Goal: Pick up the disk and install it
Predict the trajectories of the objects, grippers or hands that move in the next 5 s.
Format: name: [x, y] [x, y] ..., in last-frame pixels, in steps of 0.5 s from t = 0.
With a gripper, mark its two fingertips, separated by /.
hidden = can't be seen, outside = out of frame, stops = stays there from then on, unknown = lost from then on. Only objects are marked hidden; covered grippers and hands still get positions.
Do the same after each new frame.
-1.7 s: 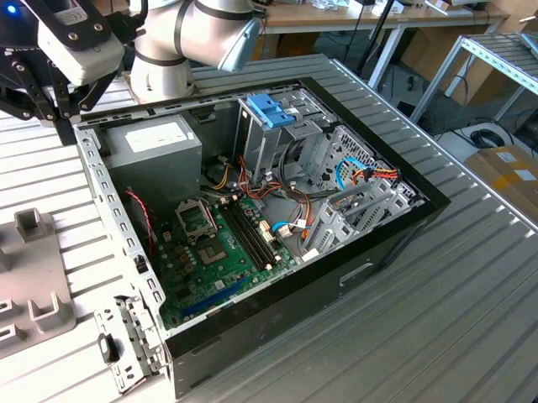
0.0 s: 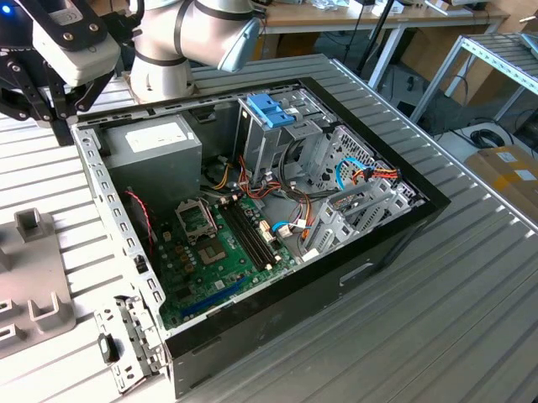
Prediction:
gripper: [69, 144]/[68, 144] [67, 145]/[66, 145] [66, 145]/[65, 145] [64, 145]/[64, 145] [63, 145]/[63, 145] [62, 146]/[61, 146] [61, 146]/[60, 146] [60, 146]/[59, 146] stops

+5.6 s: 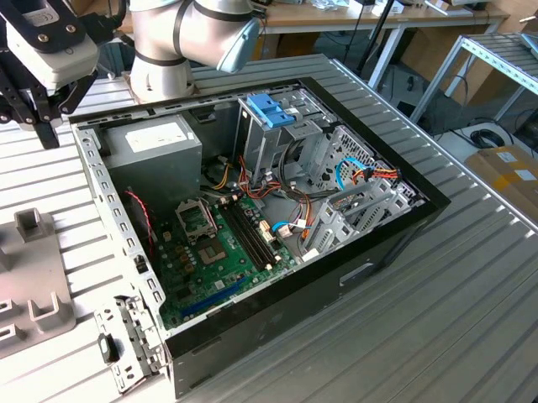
gripper: [54, 147]/[54, 147] [52, 148]/[52, 148] [49, 148]/[48, 149] [47, 149]/[47, 149] [46, 149]/[45, 149] [45, 149]/[44, 149] [43, 150]/[43, 150] [42, 150]/[41, 150] [40, 150]/[40, 150] stops

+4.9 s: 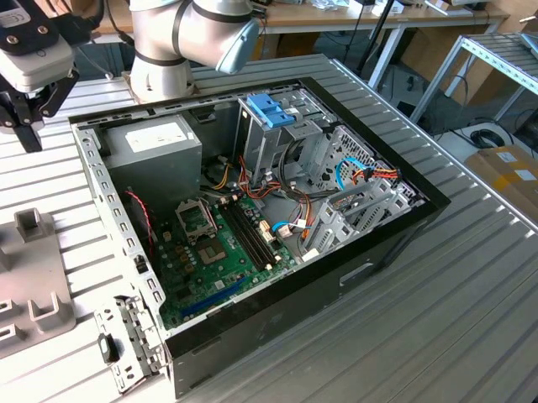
gripper: [37, 151]/[36, 151] [35, 151]/[34, 151] [31, 152]/[30, 152] [28, 153]/[27, 153] [25, 153]/[24, 153] [21, 154]/[21, 154] [19, 154]/[19, 155] [18, 155]/[17, 155] [16, 155]/[15, 155] stops

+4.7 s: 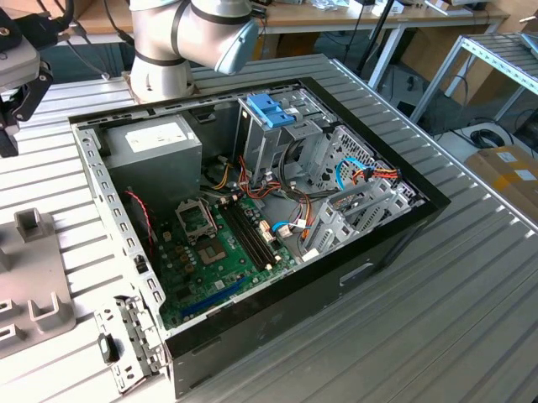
gripper: [13, 156]/[12, 156] [11, 156]/[10, 156] [9, 157]/[8, 157] [7, 157]/[6, 157] [5, 157]/[4, 158] [2, 158]/[1, 158] outside outside outside stops

